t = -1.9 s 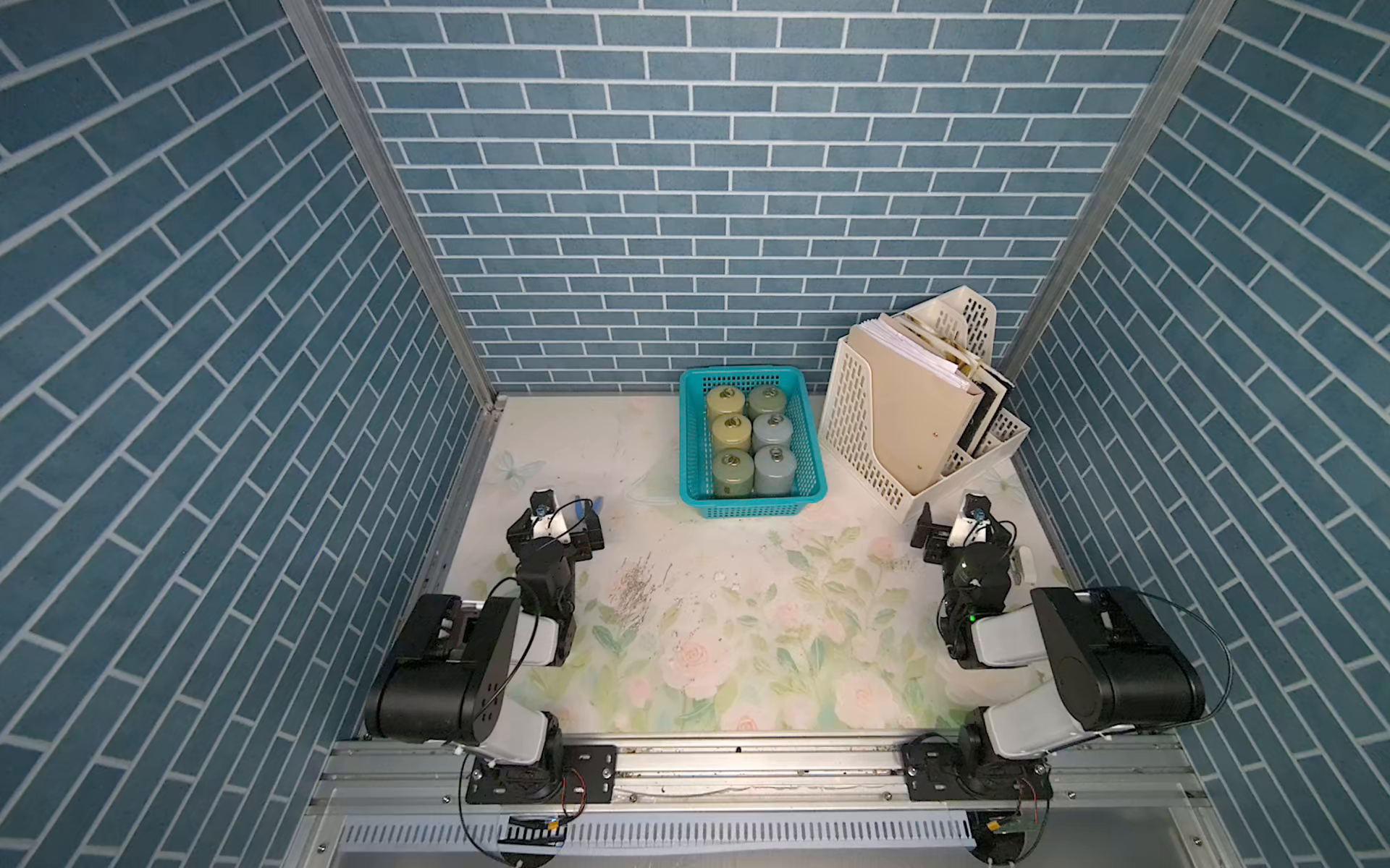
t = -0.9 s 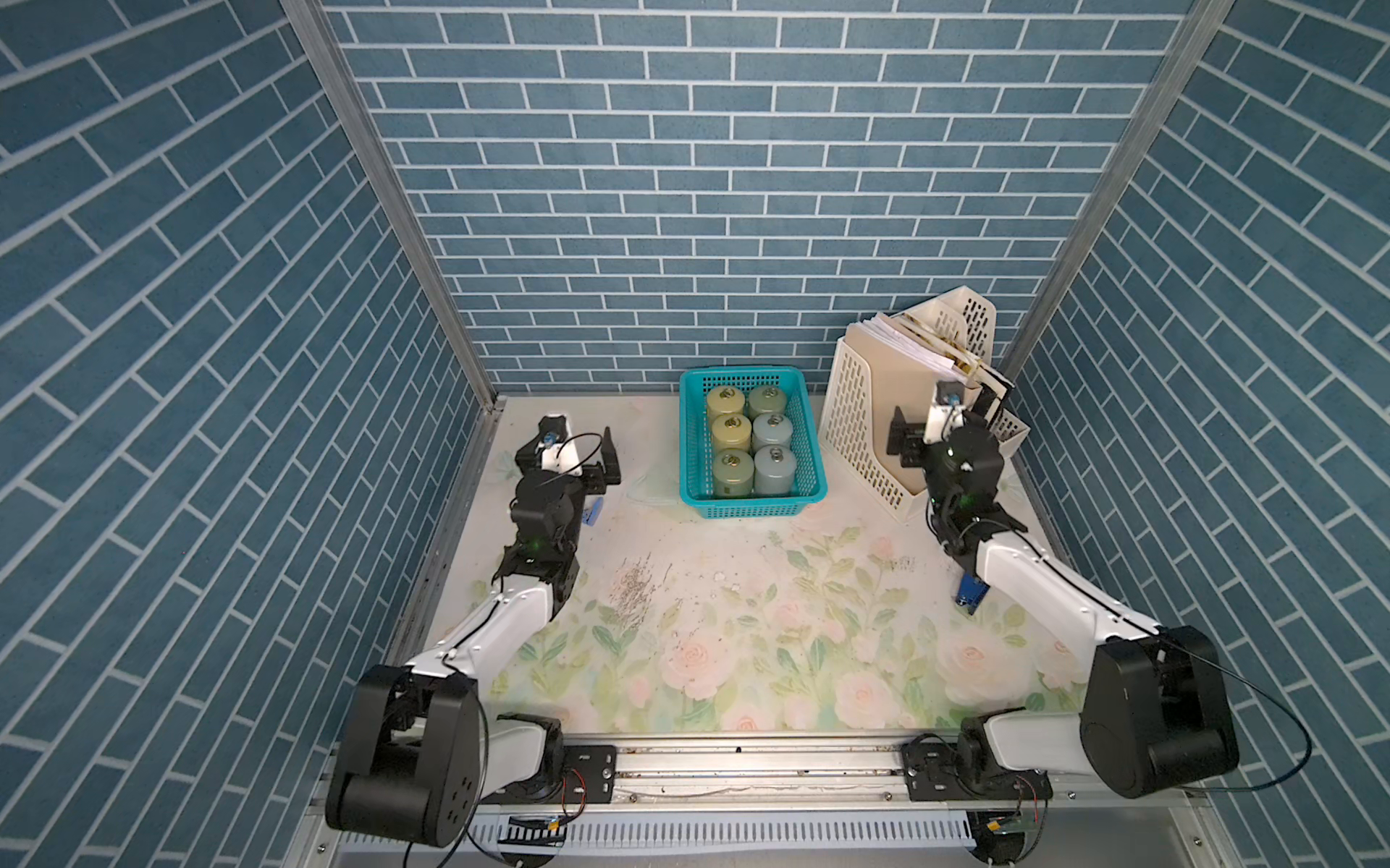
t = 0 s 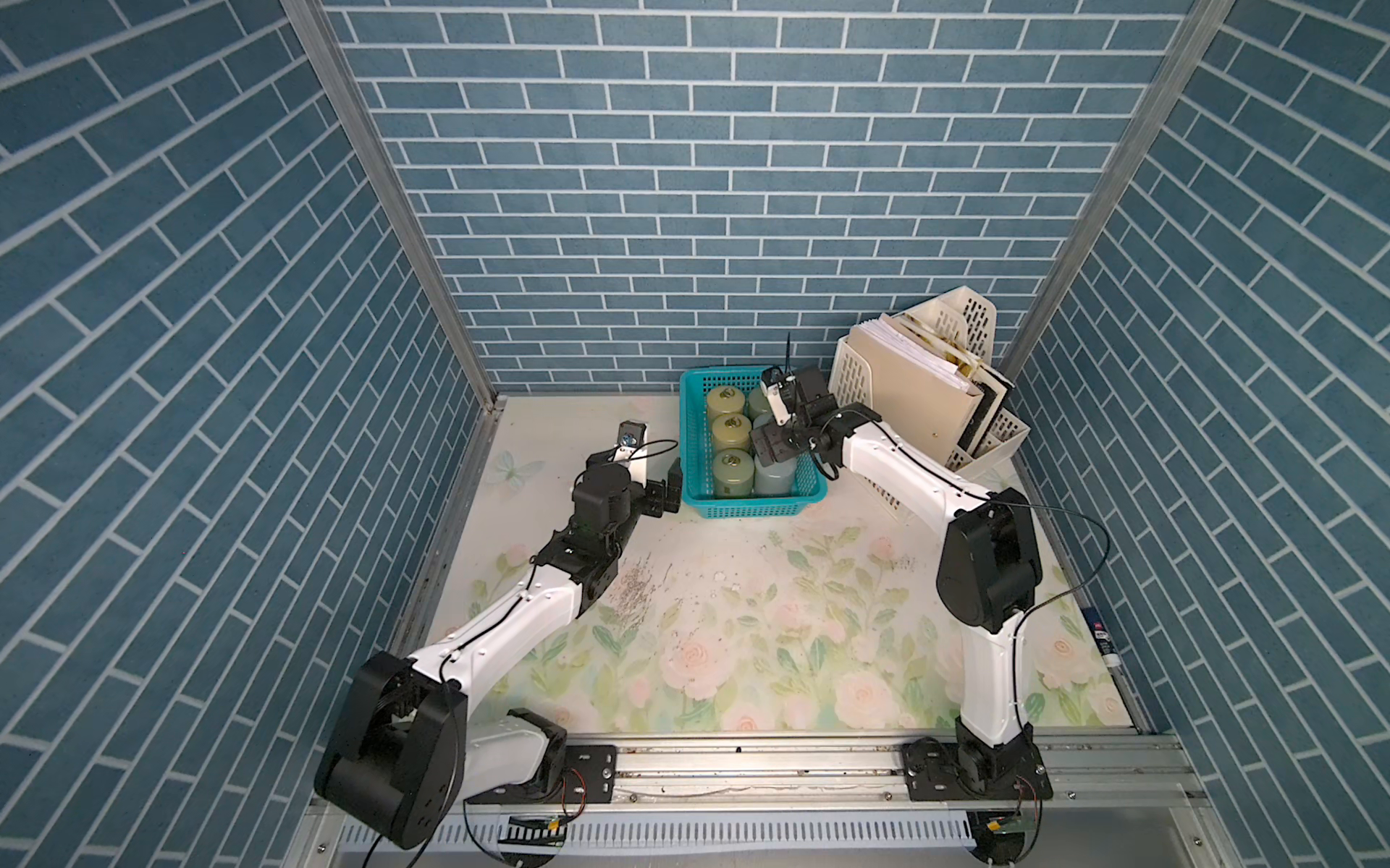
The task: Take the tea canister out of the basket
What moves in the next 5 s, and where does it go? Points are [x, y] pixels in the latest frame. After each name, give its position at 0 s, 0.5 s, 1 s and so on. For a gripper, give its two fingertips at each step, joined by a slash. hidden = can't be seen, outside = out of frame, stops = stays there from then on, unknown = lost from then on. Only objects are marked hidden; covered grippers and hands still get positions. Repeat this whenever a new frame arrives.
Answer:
blue-grey tea canister: [775, 469] [775, 469] [775, 469] [775, 469] [775, 469] [775, 467] [780, 454] [817, 529] [848, 563] [864, 567] [867, 569]
robot's left gripper: [622, 450]/[678, 462] [627, 454]/[682, 466] [628, 455]/[683, 467] [629, 457]/[684, 469] [628, 458]/[683, 469] [634, 447]/[689, 460] [638, 437]/[695, 452] [682, 448]/[732, 474] [726, 482]/[772, 515] [744, 495]/[790, 531] [745, 495]/[791, 531]
robot's right gripper: [757, 444]/[804, 424] [756, 466]/[800, 445] [761, 469]/[804, 450] [758, 479]/[799, 457] [757, 477]/[790, 459] [759, 477]/[793, 458] [766, 459]/[802, 436] [791, 535]/[827, 506] [830, 567]/[873, 550] [849, 565]/[894, 555] [849, 569]/[893, 559]

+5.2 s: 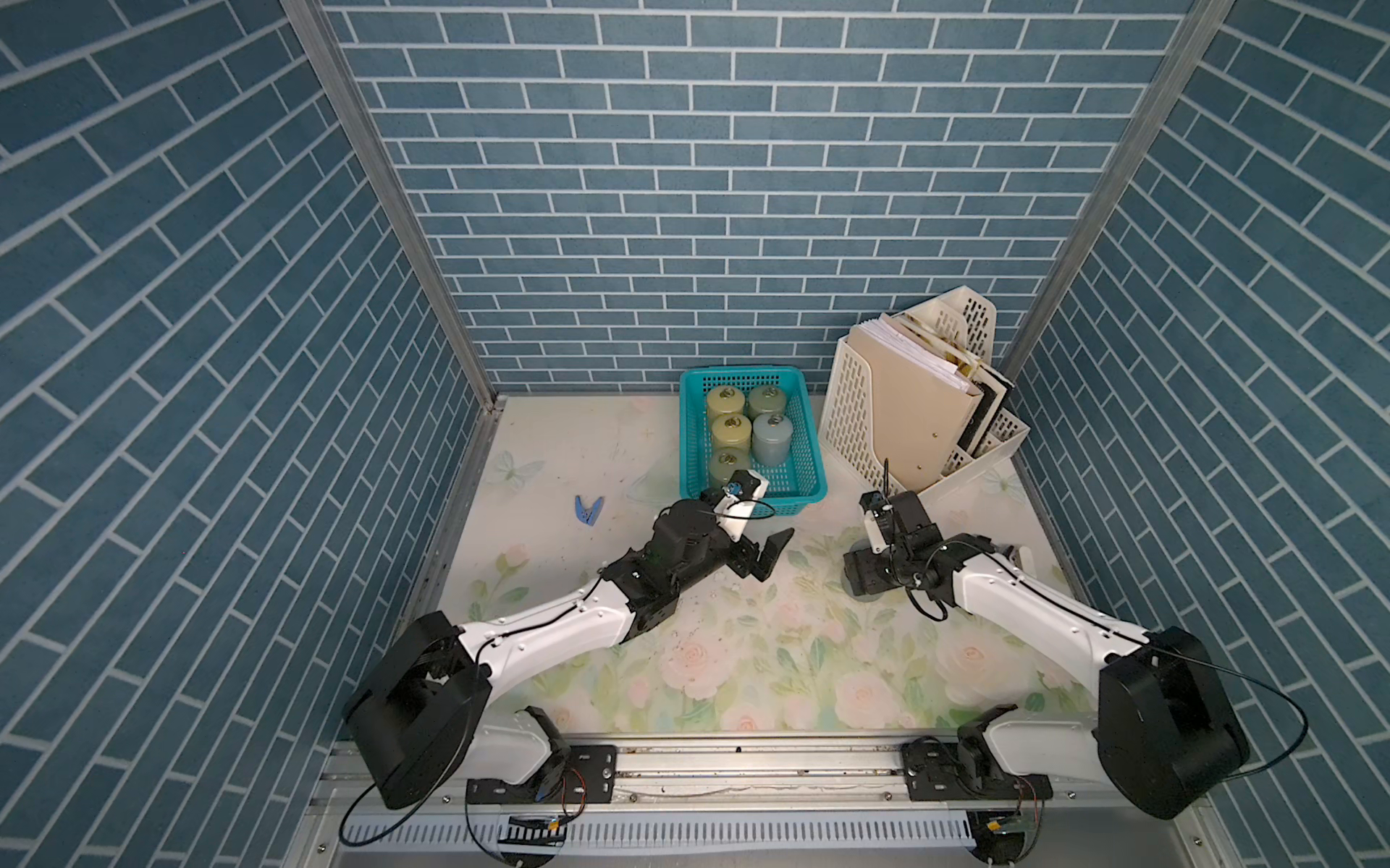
green tea canister: [732, 471] [732, 471] [732, 471] [732, 471] [732, 471] [732, 471] [732, 471] [735, 471] [747, 471] [768, 497] [798, 562]
robot's left gripper: [746, 496]/[792, 533] [746, 496]/[792, 533] [739, 495]/[786, 528] [678, 463]/[731, 481] [640, 463]/[692, 474] [641, 472]/[693, 484] [643, 471]/[693, 484] [664, 472]/[710, 490] [679, 475]/[723, 503] [681, 479]/[723, 515] [707, 501]/[744, 538]
robot's right gripper: [850, 571]/[894, 561] [845, 569]/[896, 558] [843, 559]/[896, 548] [784, 499]/[835, 482] [710, 467]/[756, 450] [702, 471]/[747, 454] [708, 474]/[745, 460] [712, 474]/[750, 460] [731, 461]/[772, 446] [747, 505]/[786, 479] [780, 571]/[819, 547]

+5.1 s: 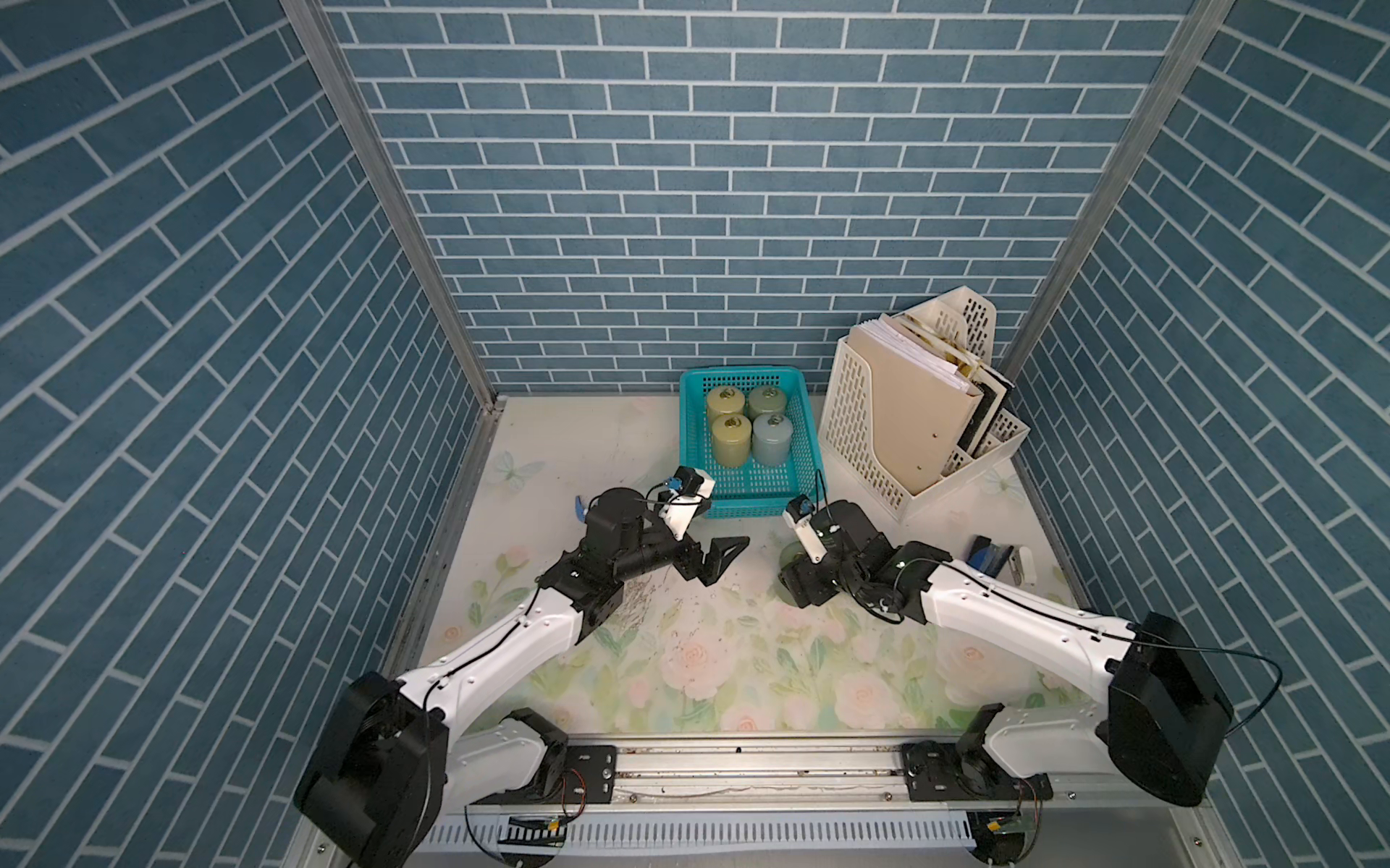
robot's left gripper: [711, 504]/[748, 541] [728, 517]/[762, 555] [728, 517]/[763, 556] [729, 517]/[763, 556] [729, 517]/[763, 556] [722, 505]/[760, 543] [667, 463]/[717, 482] [654, 451]/[706, 464] [659, 459]/[709, 471] stops
robot's right gripper: [783, 575]/[822, 552] [791, 572]/[832, 551] [793, 571]/[834, 551] [794, 571]/[835, 552] [791, 571]/[837, 550] [782, 549]/[832, 526] [742, 459]/[791, 441] [708, 414]/[751, 394] [714, 428]/[755, 408] [708, 434]/[746, 413] [702, 447]/[733, 425]

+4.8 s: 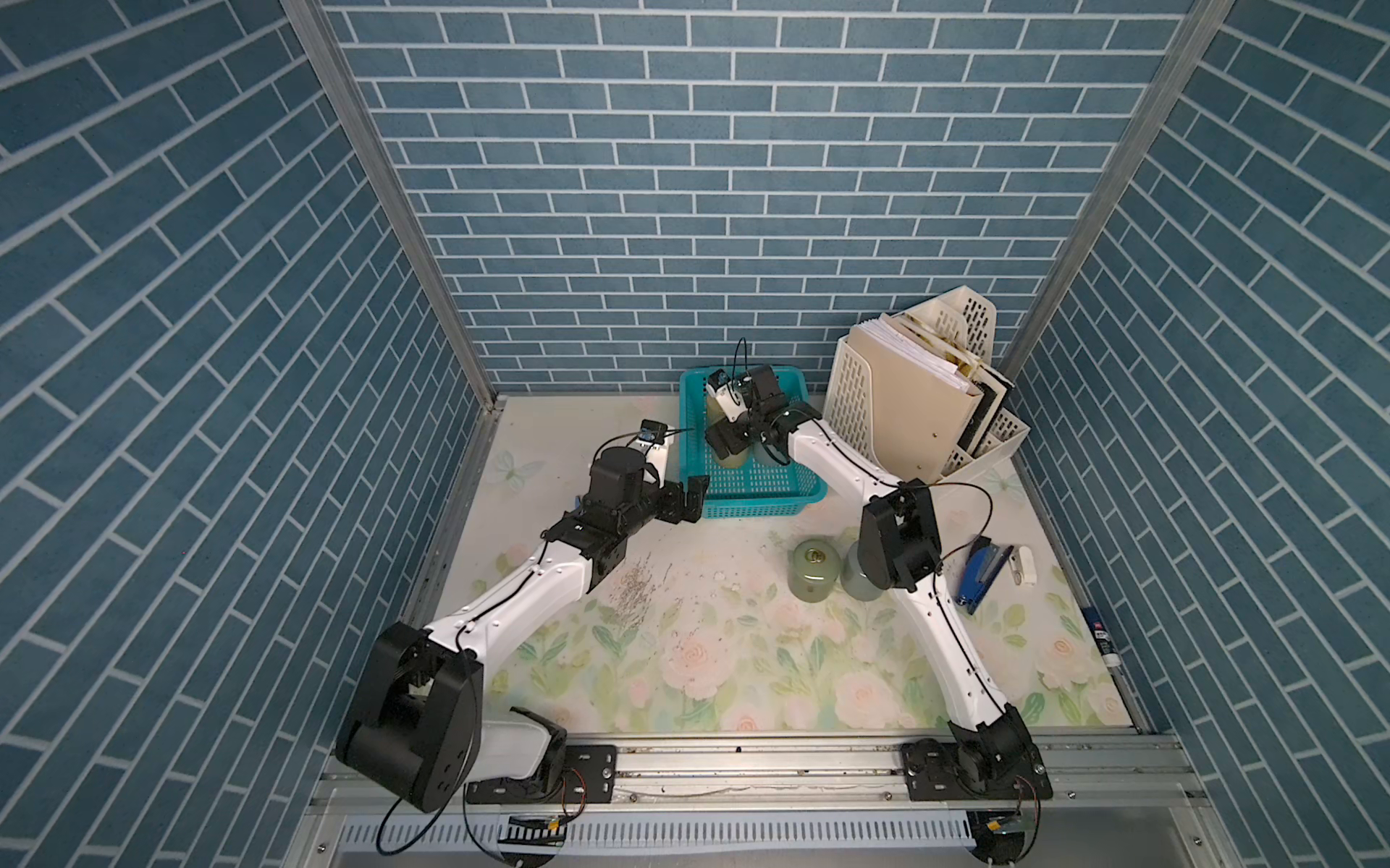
yellow tea canister: [730, 441] [723, 447] [733, 461] [736, 459] [738, 507] [750, 569] stops
robot's left gripper: [657, 467]/[707, 480] [655, 467]/[705, 479] [656, 468]/[706, 481] [655, 466]/[705, 481] [640, 468]/[692, 483] [648, 498]/[697, 516] [658, 503]/[704, 523] stops
robot's right gripper: [705, 442]/[739, 419] [698, 451]/[728, 429] [706, 460]/[737, 438] [719, 466]/[753, 442] [717, 503]/[748, 468] [733, 582]/[762, 544] [727, 575]/[760, 542] stops

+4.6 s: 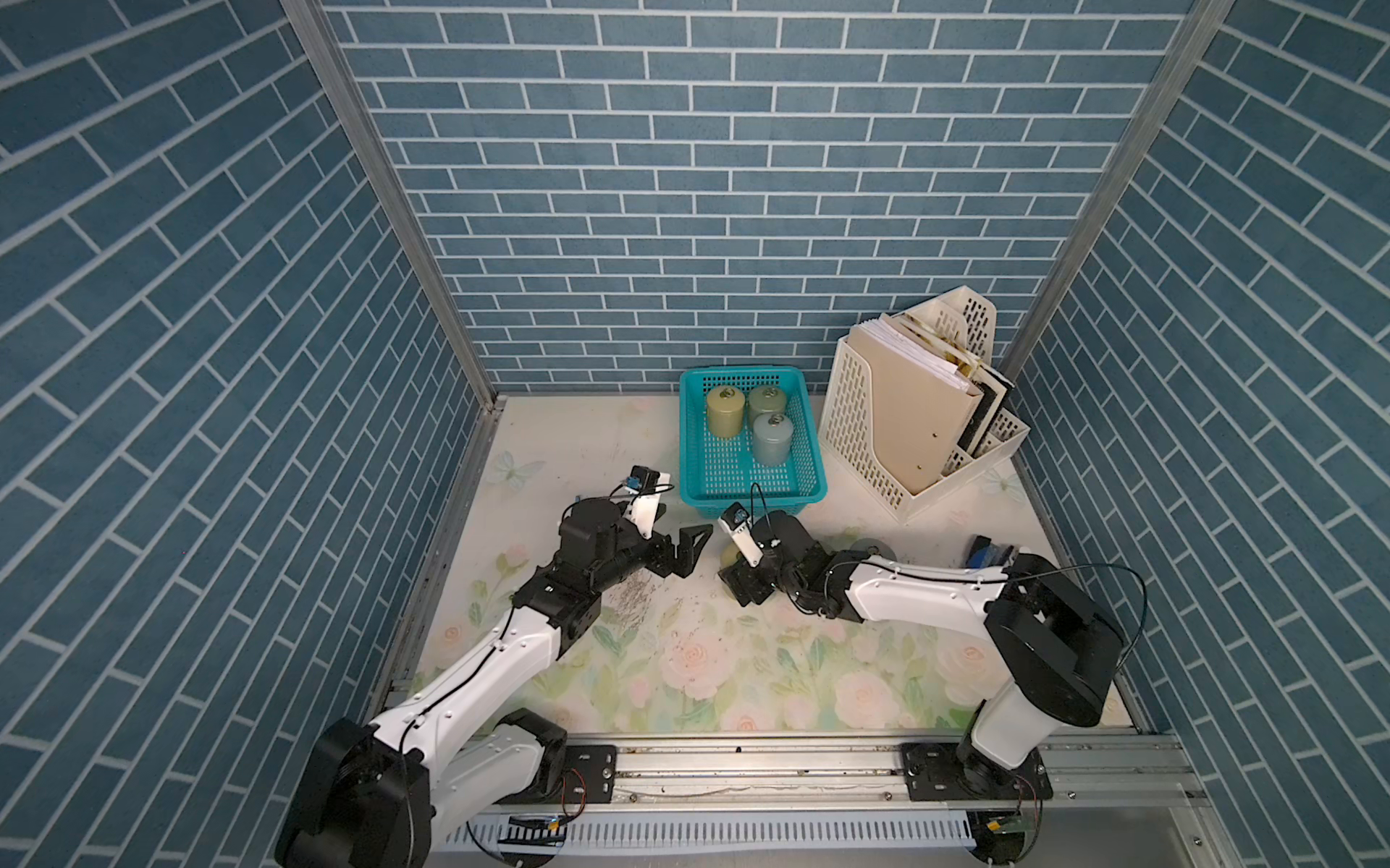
blue-grey tea canister: [771, 438] [771, 438] [771, 438] [771, 438] [771, 438] [771, 438] [767, 442] [763, 450] [761, 464] [736, 471] [696, 523]
robot's left gripper: [667, 508]/[712, 529] [669, 500]/[713, 522] [656, 458]/[708, 474] [672, 456]/[722, 468] [692, 449]/[738, 460] [696, 453]/[741, 464] [694, 462]/[739, 473] [693, 461]/[738, 473] [683, 461]/[729, 476] [652, 453]/[704, 468] [591, 469]/[646, 469]
robot's right gripper: [722, 574]/[755, 544] [720, 572]/[760, 537] [739, 481]/[787, 455] [743, 436]/[791, 420] [747, 422]/[792, 409] [746, 430]/[789, 417] [744, 435]/[784, 422] [744, 448]/[780, 437] [746, 471]/[783, 457] [720, 467]/[759, 443] [679, 535]/[712, 499]

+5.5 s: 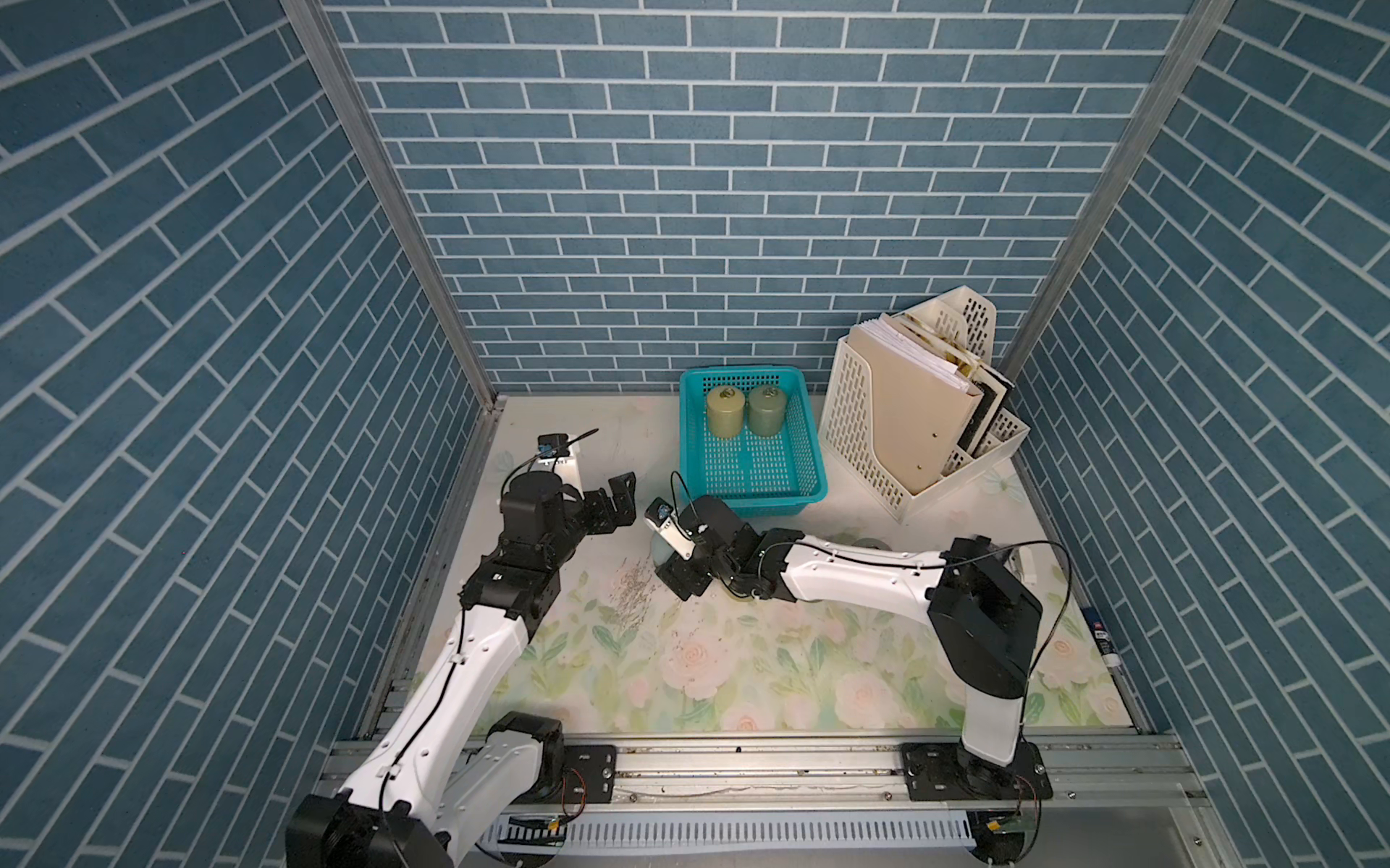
robot's left gripper: [579, 482]/[633, 477] [586, 484]/[639, 481] [588, 484]/[640, 480] [591, 483]/[643, 481] [593, 483]/[645, 481] [593, 482]/[645, 480] [601, 449]/[651, 446] [616, 450]/[665, 450] [649, 462]/[696, 466] stops
robot's right gripper: [658, 570]/[688, 533] [659, 579]/[690, 543] [659, 578]/[689, 543] [657, 578]/[687, 543] [656, 579]/[687, 543] [650, 575]/[685, 535] [688, 468]/[732, 441] [695, 418]/[740, 399] [712, 410]/[754, 398] [707, 408]/[747, 394] [703, 408]/[738, 392]

